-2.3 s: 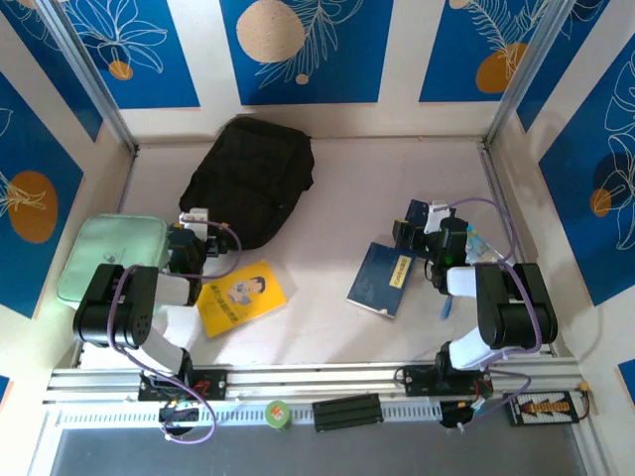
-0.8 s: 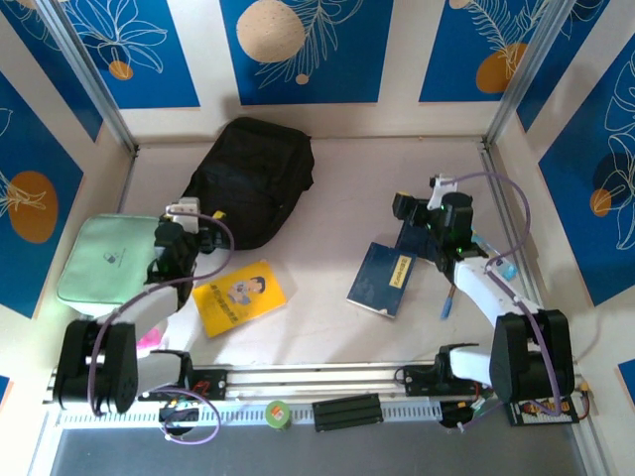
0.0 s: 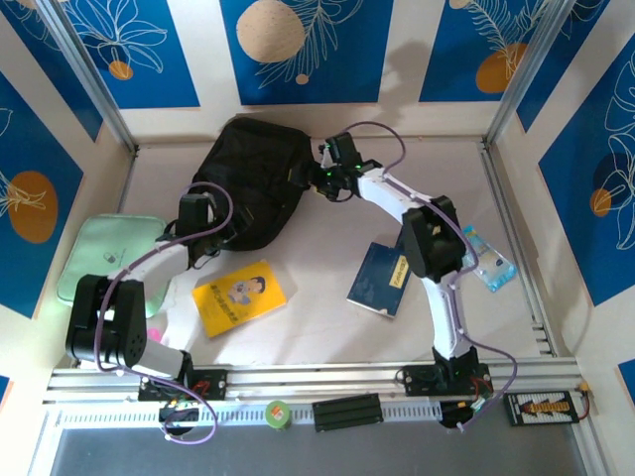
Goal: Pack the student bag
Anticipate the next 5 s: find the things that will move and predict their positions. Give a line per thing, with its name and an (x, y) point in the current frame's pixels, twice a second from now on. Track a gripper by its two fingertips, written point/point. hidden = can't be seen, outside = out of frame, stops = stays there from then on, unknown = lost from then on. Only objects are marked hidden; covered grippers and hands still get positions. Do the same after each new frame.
black backpack: (254, 183) (274, 185) (319, 191) stops
robot's left gripper: (222, 236)/(247, 220) (237, 239)/(261, 226) (282, 212)/(307, 210) (300, 229)/(318, 225) (314, 233)/(327, 228) (310, 237)/(321, 238) (313, 234)/(323, 241) (316, 237)/(323, 245) (321, 239)/(321, 240) (318, 229)/(318, 230) (302, 230)/(303, 230)
robot's right gripper: (292, 180)/(312, 190) (312, 205)/(316, 207) (344, 222)/(353, 230) (334, 235)/(343, 242) (335, 244)/(339, 247) (335, 243)/(339, 246) (334, 243)/(338, 247) (333, 243)/(337, 246) (338, 233)/(344, 239) (341, 219)/(353, 231) (343, 218)/(344, 219)

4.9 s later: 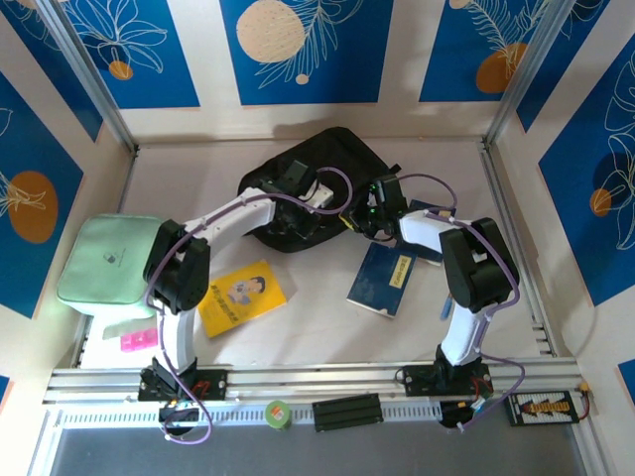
black backpack: (316, 188) (319, 184) (322, 180) (328, 179) (340, 182) (341, 183) (343, 185) (333, 189) (319, 192) (306, 196) (306, 194)
robot's left gripper: (309, 228)/(310, 228) (279, 239)/(279, 239) (265, 234)/(265, 234) (298, 240)/(298, 240) (339, 238)/(340, 238) (343, 243)/(344, 243) (322, 248)/(322, 248) (289, 240)/(289, 240) (304, 259)/(304, 259) (332, 247)/(332, 248) (330, 250)/(330, 250)
robot's right gripper: (342, 217)/(344, 220) (348, 217)/(349, 218) (356, 208)/(357, 209) (358, 192)/(361, 195) (379, 194)/(390, 212) (358, 225)/(367, 245) (360, 232)/(361, 236) (362, 232)/(363, 234) (356, 221)/(358, 223) (373, 200)/(383, 213) (351, 227)/(363, 246)

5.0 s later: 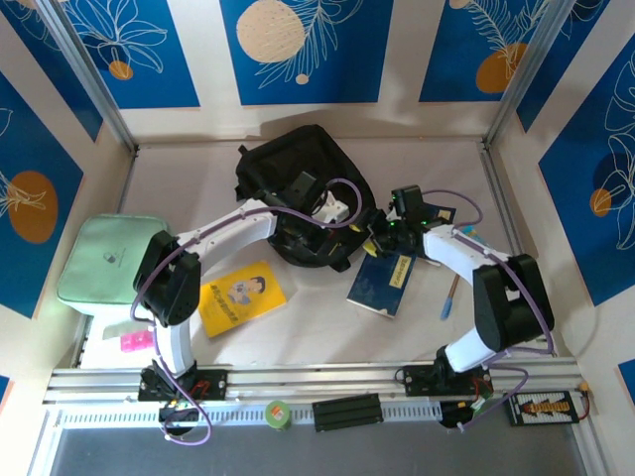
black backpack: (306, 194) (306, 194) (310, 196) (314, 196) (318, 195) (320, 194) (320, 194) (320, 193) (319, 192) (309, 185) (304, 182)
robot's left gripper: (330, 249)/(330, 250) (314, 252)/(314, 252) (288, 247)/(288, 247) (280, 235)/(281, 235) (302, 242)/(303, 242) (314, 237)/(314, 237) (312, 238)/(312, 238) (301, 234)/(301, 234) (290, 226)/(291, 226) (253, 207)/(260, 210) (193, 204)/(229, 206)
robot's right gripper: (351, 227)/(363, 246) (347, 237)/(350, 241) (353, 242)/(355, 245) (355, 241)/(356, 243) (350, 232)/(362, 247) (347, 231)/(361, 257) (337, 241)/(344, 253) (341, 252)/(342, 253) (340, 250)/(340, 250) (304, 235)/(305, 236) (280, 222)/(294, 232)

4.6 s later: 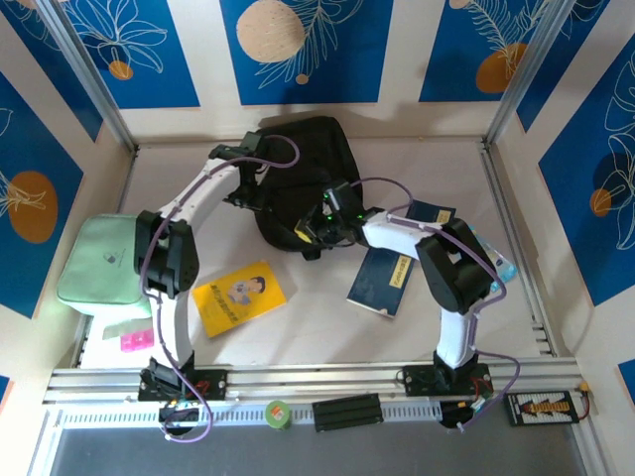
yellow book: (239, 298) (239, 298) (239, 298) (239, 298) (255, 294) (270, 290) (284, 287) (291, 288) (299, 289) (305, 290) (308, 288)
robot's left gripper: (238, 203)/(256, 210) (188, 215)/(225, 214) (174, 236)/(210, 225) (178, 232)/(213, 220) (207, 255)/(237, 245) (241, 279)/(267, 276) (252, 293)/(274, 292) (274, 303)/(286, 302) (272, 295)/(284, 294) (275, 295)/(286, 293) (279, 295)/(289, 292)
robot's right gripper: (296, 233)/(297, 235) (285, 223)/(302, 232) (257, 289)/(281, 279) (259, 300)/(279, 284) (295, 281)/(316, 266) (309, 267)/(333, 266) (318, 264)/(340, 265) (329, 281)/(344, 286) (325, 282)/(334, 286) stops

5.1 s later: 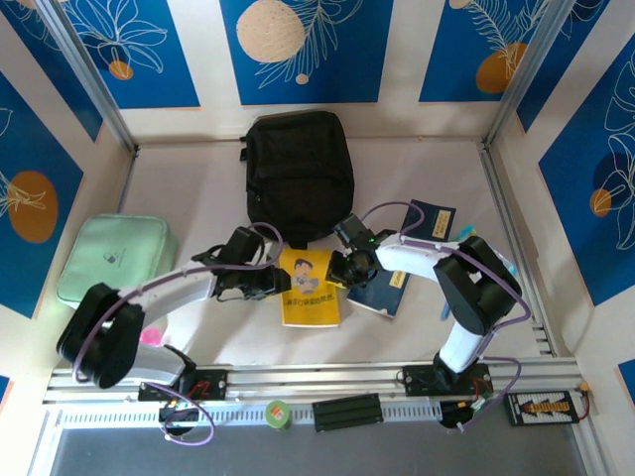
black backpack: (299, 177) (299, 177) (299, 177) (299, 177) (299, 177) (299, 177) (299, 177) (299, 177) (299, 177) (287, 186) (276, 195)
yellow book: (309, 288) (308, 284) (307, 249) (308, 218) (312, 194) (316, 170) (314, 186) (334, 203) (351, 221) (350, 230) (354, 226)
robot's left gripper: (280, 292)/(290, 289) (290, 289)/(295, 286) (286, 279)/(288, 278) (292, 212)/(295, 210) (299, 186)/(301, 184) (308, 181)/(309, 179) (305, 199)/(306, 196) (278, 212)/(289, 196) (278, 195)/(297, 187) (270, 225)/(288, 220) (265, 248)/(285, 246)
robot's right gripper: (328, 283)/(333, 285) (326, 283)/(330, 285) (327, 263)/(340, 269) (355, 213)/(370, 228) (351, 202)/(354, 224) (331, 198)/(330, 217) (327, 201)/(326, 208) (341, 214)/(341, 217) (360, 234)/(362, 237) stops

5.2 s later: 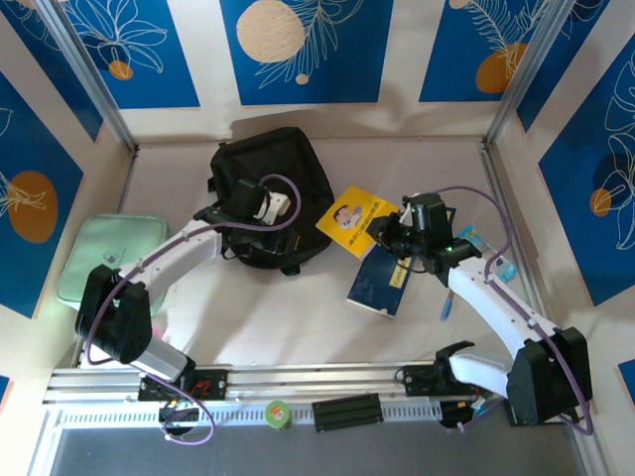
black backpack: (273, 196) (273, 196) (273, 196) (273, 196) (276, 198) (280, 209) (276, 206) (278, 205) (278, 205) (270, 203) (262, 200)
yellow book: (357, 222) (371, 220) (376, 220) (382, 220) (389, 218) (359, 220) (340, 230) (309, 210) (290, 206) (278, 203) (267, 199)
robot's left gripper: (271, 237)/(291, 243) (276, 239)/(289, 250) (282, 246)/(291, 255) (284, 248)/(286, 250) (281, 211)/(281, 212) (281, 200)/(282, 201) (288, 201)/(288, 202) (293, 199)/(293, 199) (294, 197)/(294, 197) (295, 199)/(296, 199) (292, 207)/(292, 208)
robot's right gripper: (365, 230)/(368, 233) (378, 228)/(380, 231) (383, 227)/(385, 229) (386, 227)/(389, 230) (400, 227)/(402, 230) (369, 231)/(371, 233) (350, 236)/(352, 240) (316, 217)/(318, 220) (299, 213)/(301, 216) (286, 209)/(287, 211) (280, 207)/(287, 218)

